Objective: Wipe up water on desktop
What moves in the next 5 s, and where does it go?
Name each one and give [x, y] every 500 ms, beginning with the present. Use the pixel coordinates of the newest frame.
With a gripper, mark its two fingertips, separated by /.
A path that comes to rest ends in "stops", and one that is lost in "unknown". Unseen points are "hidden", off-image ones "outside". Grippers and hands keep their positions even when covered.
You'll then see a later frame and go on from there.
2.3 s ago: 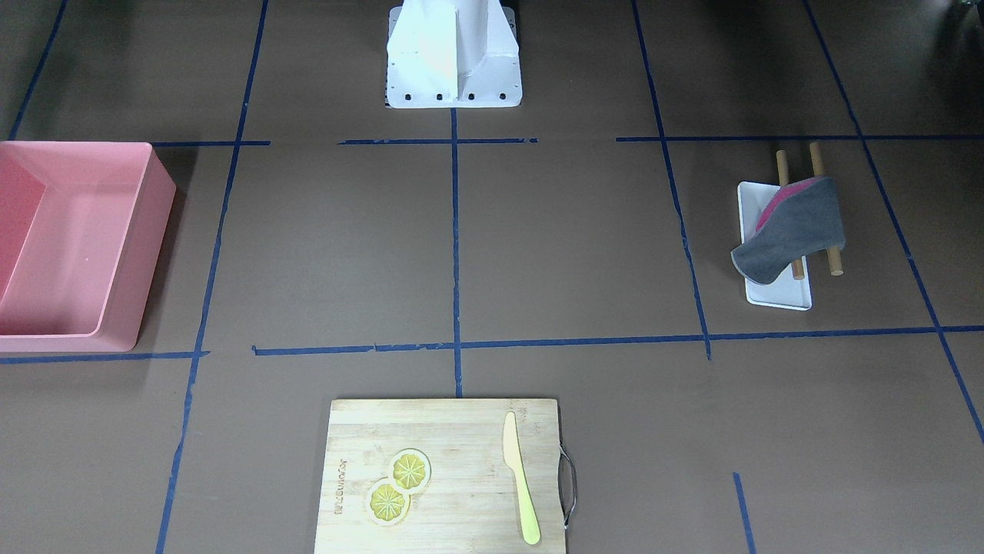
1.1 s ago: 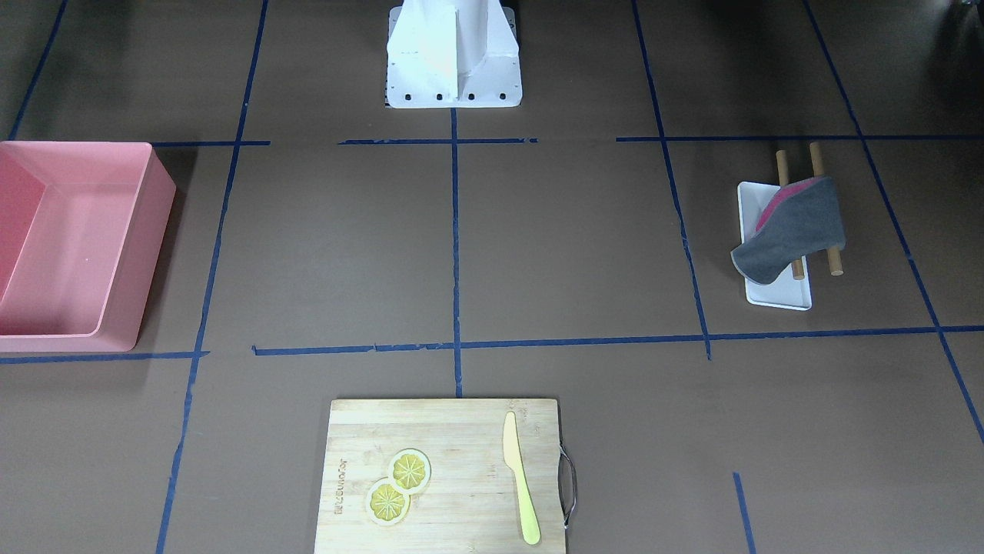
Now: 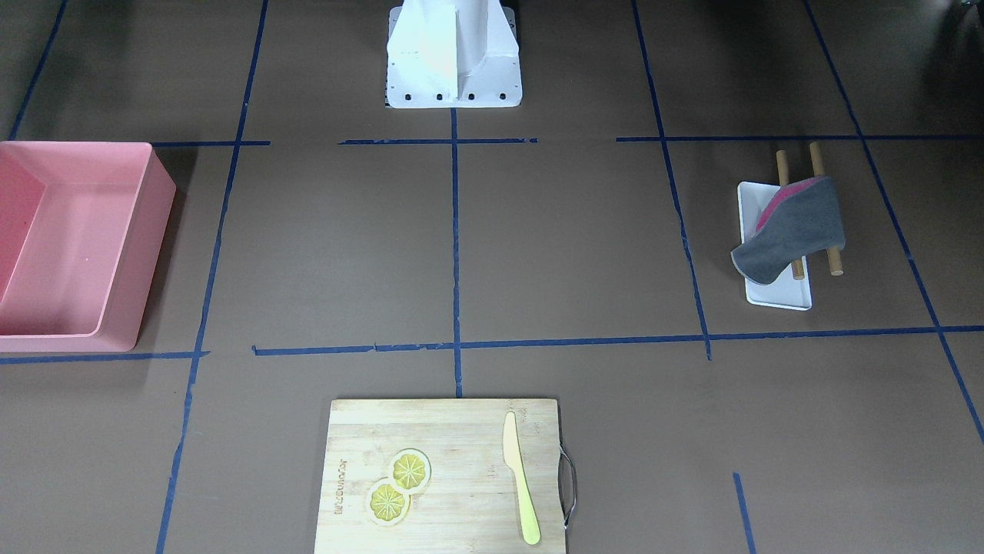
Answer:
grey and pink cloth: [792, 228] [792, 228] [792, 228] [792, 228] [792, 229] [792, 229] [789, 229] [715, 226] [613, 221] [494, 216] [451, 225]
robot's left gripper: outside [970, 175]/[910, 160] [885, 188]/[826, 175] [864, 216]/[809, 206] [849, 220]/[806, 212] [831, 219]/[818, 217] [823, 215]/[821, 215] [772, 205]/[770, 205] [589, 185]/[587, 185] [498, 188]/[496, 188] [454, 207]/[452, 208]
robot's right gripper: outside outside outside outside outside outside outside outside [85, 240]/[26, 271] [208, 225]/[154, 258] [322, 197]/[271, 235]

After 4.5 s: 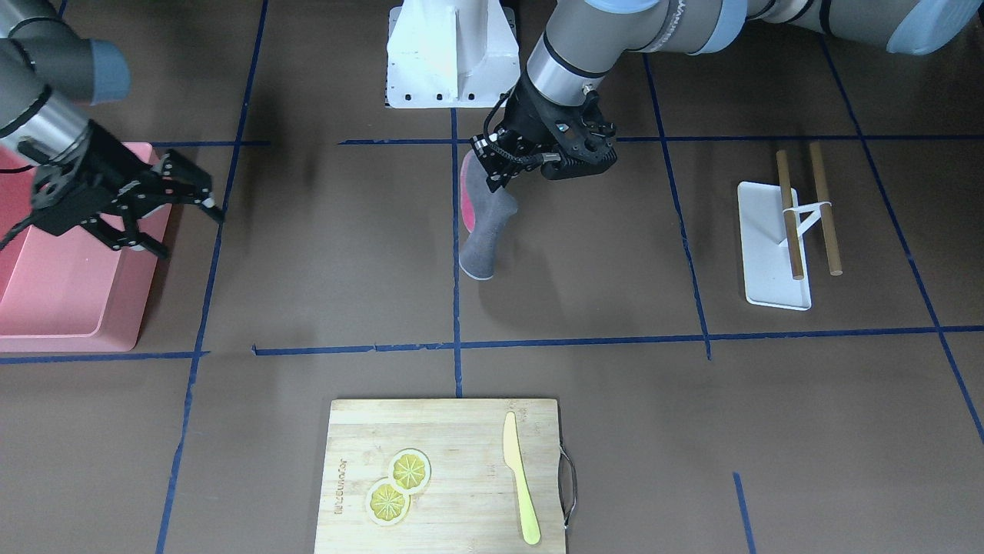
grey and pink cloth: [484, 215] [448, 226] [412, 237] [407, 235] [402, 233] [403, 233] [405, 234] [394, 229] [369, 219] [323, 225] [277, 234]
robot's left gripper: [494, 188]/[492, 188] [450, 209]/[448, 210] [412, 210]/[410, 211] [404, 211]/[402, 212] [402, 208]/[400, 209] [399, 204]/[398, 205] [399, 200]/[396, 202] [407, 196]/[391, 207] [416, 180]/[389, 195] [463, 179]/[432, 192] [527, 201]/[496, 213]
robot's right gripper: [217, 222]/[164, 256] [329, 195]/[278, 234] [405, 175]/[356, 215] [432, 166]/[384, 204] [428, 178]/[377, 213] [426, 184]/[373, 217] [423, 194]/[390, 214] [406, 207]/[403, 209] [391, 201]/[388, 203] [304, 209]/[301, 211] [298, 220]/[295, 221]

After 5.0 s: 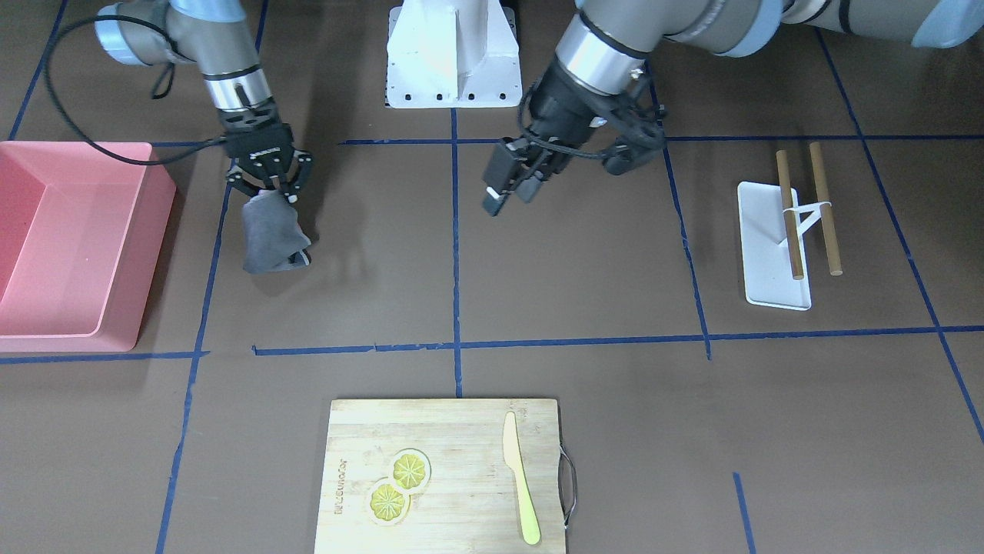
grey and pink cloth: [274, 234] [316, 237] [357, 240] [342, 239] [351, 234] [357, 238] [360, 245] [338, 245] [313, 238] [286, 218] [254, 201]
robot's left gripper: [517, 200]/[486, 212] [655, 214]/[619, 221] [769, 204]/[719, 212] [858, 197]/[801, 203] [902, 193]/[843, 199] [921, 189]/[859, 194] [925, 188]/[862, 193] [925, 187]/[863, 192] [927, 187]/[864, 191] [933, 184]/[870, 189] [938, 185]/[875, 189]
robot's right gripper: [291, 220]/[288, 221] [392, 211]/[389, 212] [372, 220]/[370, 221] [277, 227]/[274, 228] [345, 218]/[343, 219] [438, 217]/[435, 218] [359, 225]/[356, 226] [294, 229]/[291, 229] [377, 222]/[375, 223] [395, 191]/[392, 192] [256, 172]/[253, 173]

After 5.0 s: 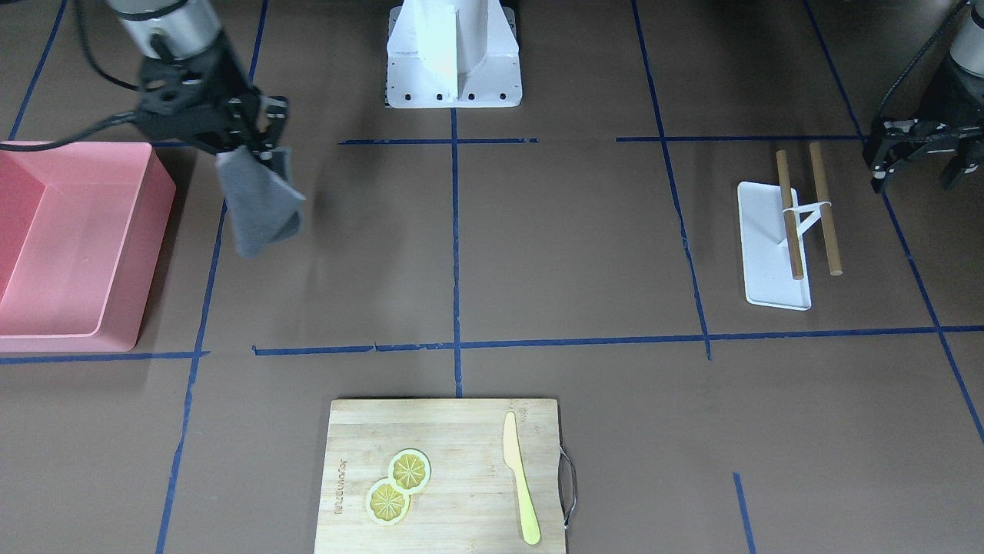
grey and pink cloth: [260, 200] [170, 214] [80, 228] [50, 244] [80, 257] stops
robot's left gripper: [938, 185]/[875, 189] [938, 185]/[873, 189] [939, 185]/[873, 189] [939, 185]/[872, 188] [953, 182]/[883, 186] outside/[982, 182] outside outside outside outside outside
robot's right gripper: [269, 172]/[266, 173] [65, 166]/[61, 167] [23, 193]/[19, 194] [46, 213]/[27, 216] [48, 197]/outside outside outside outside outside stops

